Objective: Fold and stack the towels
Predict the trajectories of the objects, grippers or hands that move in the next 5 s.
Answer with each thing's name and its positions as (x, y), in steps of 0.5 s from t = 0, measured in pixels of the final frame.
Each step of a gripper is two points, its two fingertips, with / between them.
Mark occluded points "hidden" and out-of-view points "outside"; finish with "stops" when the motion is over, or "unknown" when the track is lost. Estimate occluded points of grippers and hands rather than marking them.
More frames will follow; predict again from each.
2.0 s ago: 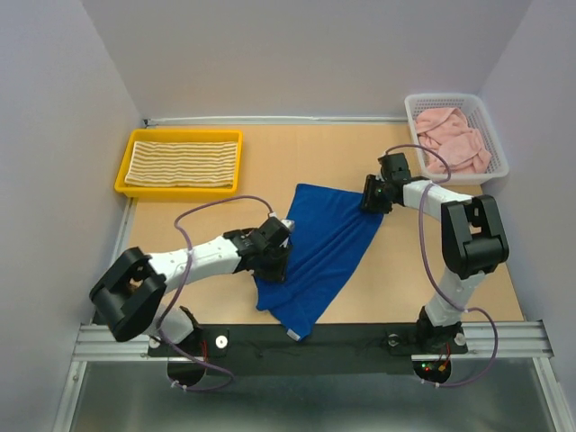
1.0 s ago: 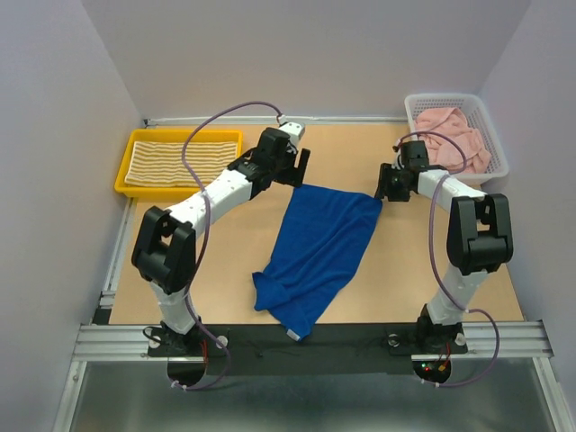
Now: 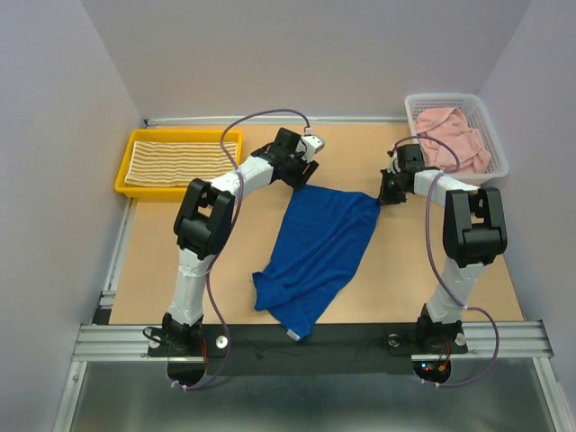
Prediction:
blue towel: (319, 251) (319, 251) (319, 251) (318, 246) (317, 203) (322, 136) (339, 152) (332, 197) (320, 214) (318, 202) (318, 210)
robot's left gripper: (291, 174)/(304, 185) (295, 179)/(302, 185) (298, 184)/(304, 189) (300, 187)/(300, 187) (287, 138)/(287, 138) (274, 70)/(274, 70) (251, 111)/(251, 111) (261, 80)/(261, 80) (269, 130)/(269, 130) (265, 129)/(265, 129) (263, 138)/(263, 138)
robot's right gripper: (376, 203)/(376, 203) (376, 203)/(376, 203) (376, 203)/(376, 203) (377, 203)/(377, 203) (384, 140)/(384, 140) (410, 76)/(410, 76) (442, 103)/(442, 103) (429, 73)/(429, 73) (372, 124)/(372, 124) (363, 128)/(363, 128) (369, 135)/(369, 135)

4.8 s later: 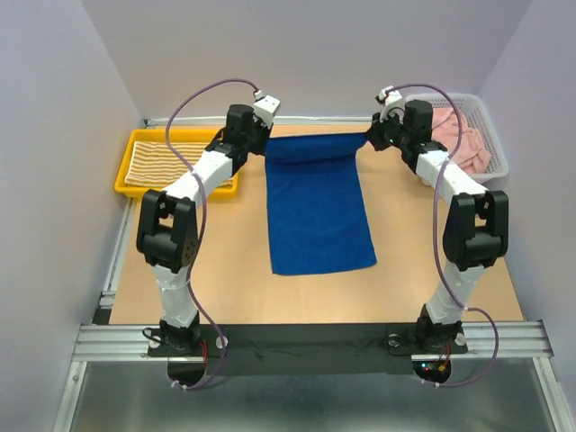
blue towel: (318, 205) (320, 216) (320, 222) stops
robot's left gripper: (264, 140)/(264, 140) (267, 162)/(267, 162) (270, 178)/(270, 178) (273, 208)/(273, 208) (270, 228)/(270, 228) (272, 238)/(272, 238) (270, 227)/(270, 227) (269, 211)/(269, 211) (270, 226)/(270, 226) (271, 243)/(271, 243) (272, 223)/(272, 223)
robot's right gripper: (367, 133)/(367, 133) (370, 157)/(370, 157) (377, 164)/(377, 164) (379, 197)/(379, 197) (374, 222)/(374, 222) (372, 236)/(372, 236) (371, 227)/(371, 227) (377, 204)/(377, 204) (378, 216)/(378, 216) (374, 239)/(374, 239) (378, 220)/(378, 220)

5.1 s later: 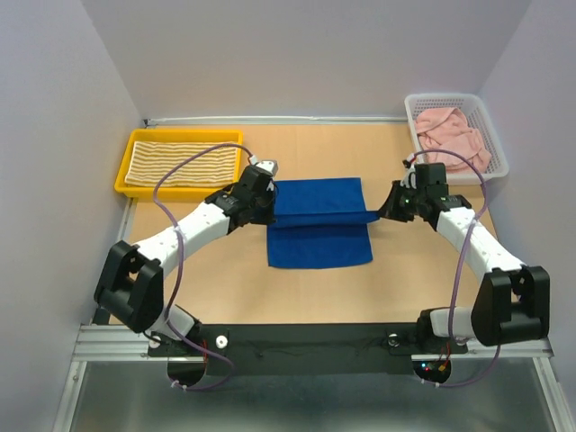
robot's left gripper: (272, 218)/(272, 218) (268, 239)/(268, 239) (268, 248)/(268, 248) (254, 248)/(270, 249) (232, 228)/(259, 225) (239, 244)/(261, 241) (254, 260)/(270, 258) (263, 260)/(269, 259) stops
robot's right gripper: (379, 214)/(379, 214) (377, 235)/(377, 235) (373, 254)/(373, 254) (369, 249)/(379, 253) (336, 244)/(353, 241) (326, 270)/(339, 265) (353, 246)/(368, 246) (364, 258)/(375, 260) stops

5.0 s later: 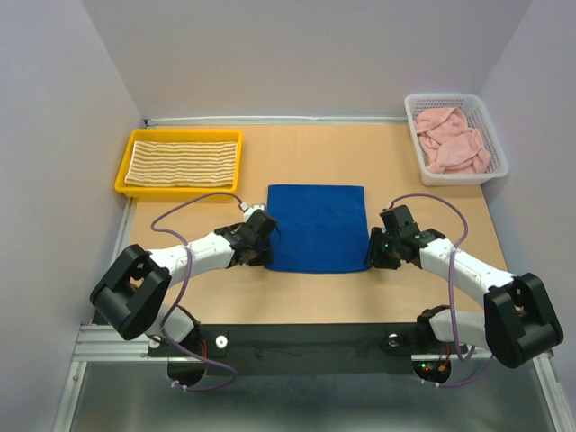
robot's left gripper: (266, 260)/(271, 260) (266, 258)/(276, 257) (264, 259)/(277, 258) (266, 257)/(275, 257) (269, 259)/(273, 259) (271, 260)/(271, 260) (272, 249)/(272, 249) (261, 268)/(261, 268) (246, 258)/(269, 256) (264, 216)/(274, 216) (254, 229)/(265, 229)
robot's right gripper: (365, 263)/(374, 265) (365, 262)/(374, 264) (365, 262)/(375, 264) (365, 262)/(374, 264) (365, 262)/(374, 264) (369, 263)/(370, 263) (369, 261)/(369, 261) (370, 268)/(370, 268) (359, 229)/(365, 230) (342, 197)/(347, 197) (353, 191)/(358, 192)

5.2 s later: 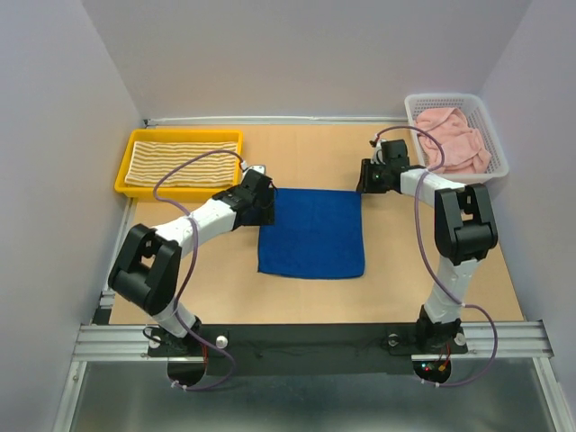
blue towel: (311, 234) (311, 234) (311, 234) (311, 234) (311, 234) (311, 234) (310, 233) (308, 230) (307, 228) (310, 224) (311, 221)
robot's left gripper: (247, 219)/(269, 219) (246, 196)/(270, 202) (257, 180)/(277, 191) (267, 179)/(283, 193) (264, 183)/(278, 194) (265, 187)/(272, 192) (265, 186)/(272, 191) (269, 186)/(272, 188) (268, 185)/(268, 185) (263, 181)/(263, 181) (261, 185)/(261, 185)

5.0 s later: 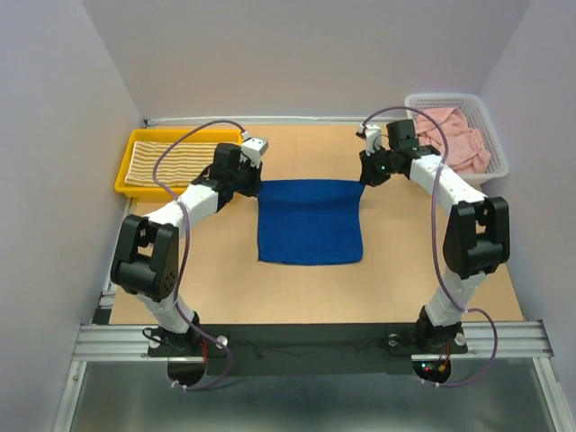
blue towel: (311, 221) (311, 237) (310, 239) (309, 241) (311, 242) (310, 243) (309, 243) (309, 243) (311, 244) (316, 239) (316, 239)
robot's left gripper: (261, 185)/(261, 185) (263, 219)/(263, 219) (260, 232)/(260, 232) (257, 234)/(257, 234) (252, 246)/(265, 245) (256, 226)/(273, 225) (265, 263)/(278, 263) (271, 241)/(283, 240) (272, 269)/(276, 268) (267, 256)/(283, 253) (206, 221)/(230, 213)
robot's right gripper: (360, 181)/(360, 181) (360, 214)/(360, 214) (360, 220)/(360, 220) (359, 238)/(359, 238) (357, 241)/(364, 240) (338, 235)/(341, 235) (344, 262)/(347, 262) (344, 242)/(348, 242) (348, 224)/(351, 224) (347, 215)/(360, 216) (281, 243)/(300, 232)

